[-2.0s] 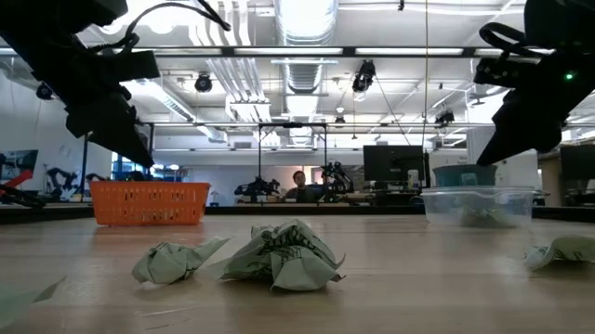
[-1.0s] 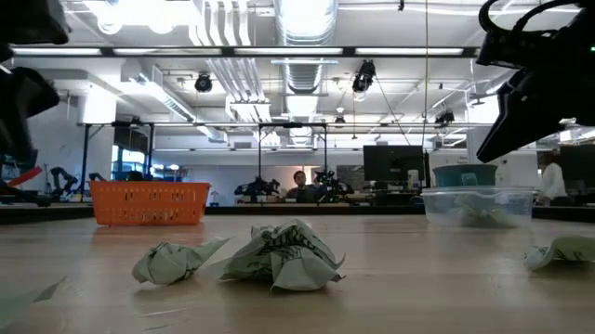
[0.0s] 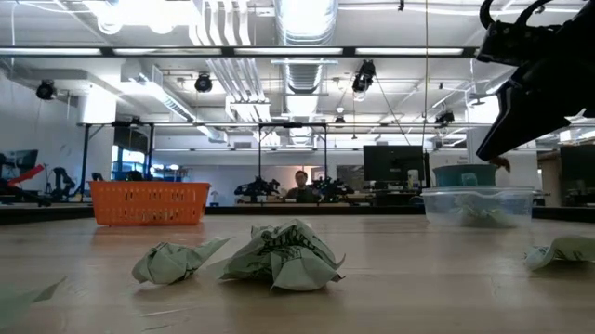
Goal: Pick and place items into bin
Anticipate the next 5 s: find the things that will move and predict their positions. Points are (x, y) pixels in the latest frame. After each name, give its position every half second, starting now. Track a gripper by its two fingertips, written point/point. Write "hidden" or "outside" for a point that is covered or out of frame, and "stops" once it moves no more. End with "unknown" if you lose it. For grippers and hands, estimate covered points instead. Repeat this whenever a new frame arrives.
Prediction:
crumpled green paper: hidden hidden hidden hidden hidden (82, 125) (149, 120) (161, 143) (166, 163) (167, 178) hidden
robot's left gripper: outside outside outside outside outside (100, 129)/(100, 129) (163, 123)/(163, 123) (173, 149)/(173, 149) (179, 165)/(179, 165) (179, 164)/(179, 167) (184, 154)/(183, 159)
robot's right gripper: (481, 158)/(479, 156) (480, 157)/(478, 156) (479, 157)/(478, 156) (478, 157)/(477, 156) (479, 161)/(478, 160) (480, 166)/(479, 165) (479, 166)/(478, 164) (479, 166)/(478, 164) (479, 166)/(478, 164) (479, 165)/(478, 164) (468, 154)/(465, 153)

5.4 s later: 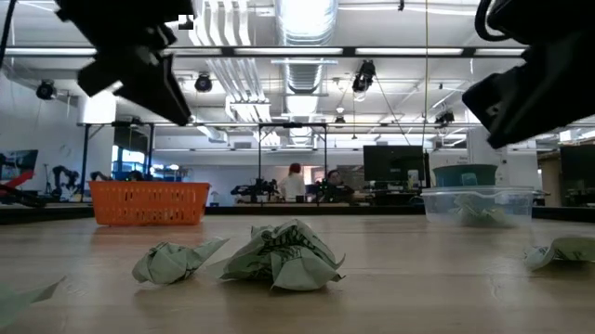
crumpled green paper: (563, 252) (563, 252) (563, 252) (563, 253) (563, 252) (566, 252) (557, 247) (509, 225) (475, 164) (487, 127) (481, 147)
robot's left gripper: (189, 117)/(187, 123) (178, 87)/(174, 93) (173, 85)/(169, 90) (172, 87)/(167, 92) (171, 88)/(166, 93) stops
robot's right gripper: (503, 142)/(490, 146) (558, 144)/(531, 149) (555, 213)/(530, 210) (573, 229)/(518, 219) outside/(531, 227) outside/(539, 249) (592, 268)/(548, 256) (529, 216)/(529, 216) (476, 162)/(476, 162) (487, 122)/(487, 122) (490, 141)/(490, 141)

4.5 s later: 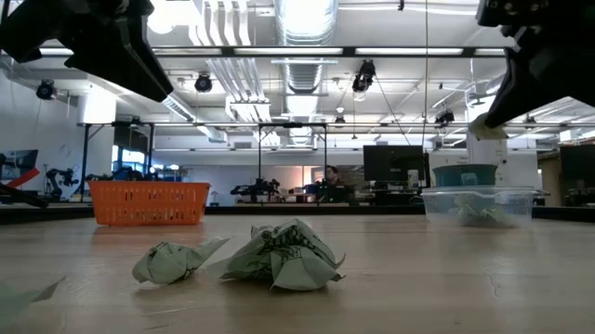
crumpled green paper: (487, 127) (481, 147) (476, 168) (473, 194) stops
robot's left gripper: (170, 92)/(165, 97) (171, 92)/(166, 98) (171, 92)/(166, 97) (171, 92)/(166, 97) (108, 118)/(92, 117) outside outside outside outside outside outside
robot's right gripper: (487, 122)/(487, 122) (490, 141)/(490, 141) (476, 161)/(476, 161) (473, 168)/(476, 166) (456, 124)/(458, 123) (466, 98)/(463, 101) (469, 101)/(465, 105) (471, 111)/(468, 114) stops

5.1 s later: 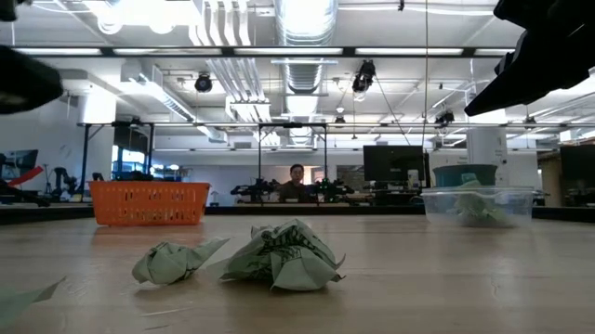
crumpled green paper: hidden (127, 150) (189, 139) (189, 156) hidden hidden hidden hidden hidden hidden hidden
robot's left gripper: outside (147, 146)/(147, 146) (199, 135)/(199, 135) (197, 153)/(197, 153) (185, 165)/(185, 166) (189, 155)/(191, 163) (207, 98)/(208, 100) (187, 32)/(182, 30) (181, 26)/(175, 23) stops
robot's right gripper: (470, 111)/(467, 113) (470, 111)/(467, 113) (471, 115)/(469, 116) (473, 122)/(471, 123) (475, 128)/(473, 129) (474, 127)/(472, 128) (469, 101)/(465, 104) (443, 68)/(432, 73) (328, 143)/(313, 143) (280, 226)/(268, 217) (281, 237)/(271, 229)

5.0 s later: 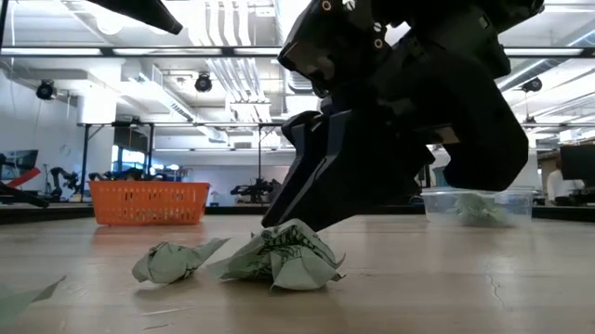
crumpled green paper: (285, 244) (289, 241) (297, 242) (364, 197) (431, 153) (473, 161) (477, 196) (478, 203) stops
robot's left gripper: (180, 29)/(174, 27) (180, 30)/(174, 28) (180, 30)/(174, 28) (179, 32)/(173, 29) (179, 33)/(173, 31) (178, 37)/(172, 35) (178, 38)/(172, 36) (178, 48)/(171, 48) (170, 73)/(159, 75) stops
robot's right gripper: (281, 237)/(271, 229) (281, 240)/(273, 233) (284, 246)/(284, 246) (311, 193)/(311, 193) (422, 142)/(422, 142) (461, 162)/(461, 162) (467, 172)/(468, 171) (453, 165)/(458, 159) (408, 70)/(387, 81) (360, 131)/(333, 133) (329, 230)/(303, 221)

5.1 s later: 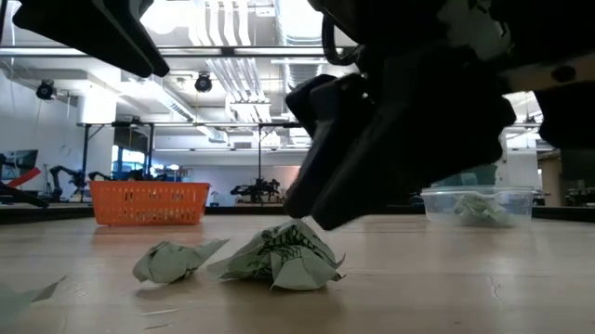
crumpled green printed paper: (287, 248) (287, 248) (284, 235) (308, 220) (374, 193) (456, 158) (474, 176) (481, 205) stops
robot's left gripper: (166, 73)/(153, 74) (167, 72)/(154, 72) (167, 72)/(154, 72) (166, 72)/(154, 72) (166, 72)/(154, 72) (167, 72)/(154, 72) (171, 72)/(159, 73) (154, 83)/(134, 81) (15, 156)/outside outside (17, 251)/outside
robot's right gripper: (326, 228)/(301, 220) (315, 216)/(293, 211) (295, 247)/(277, 238) (302, 242)/(302, 241) (386, 178)/(386, 178) (452, 157)/(452, 157) (472, 167)/(475, 166) (457, 142)/(460, 140) (455, 124)/(453, 124) stops

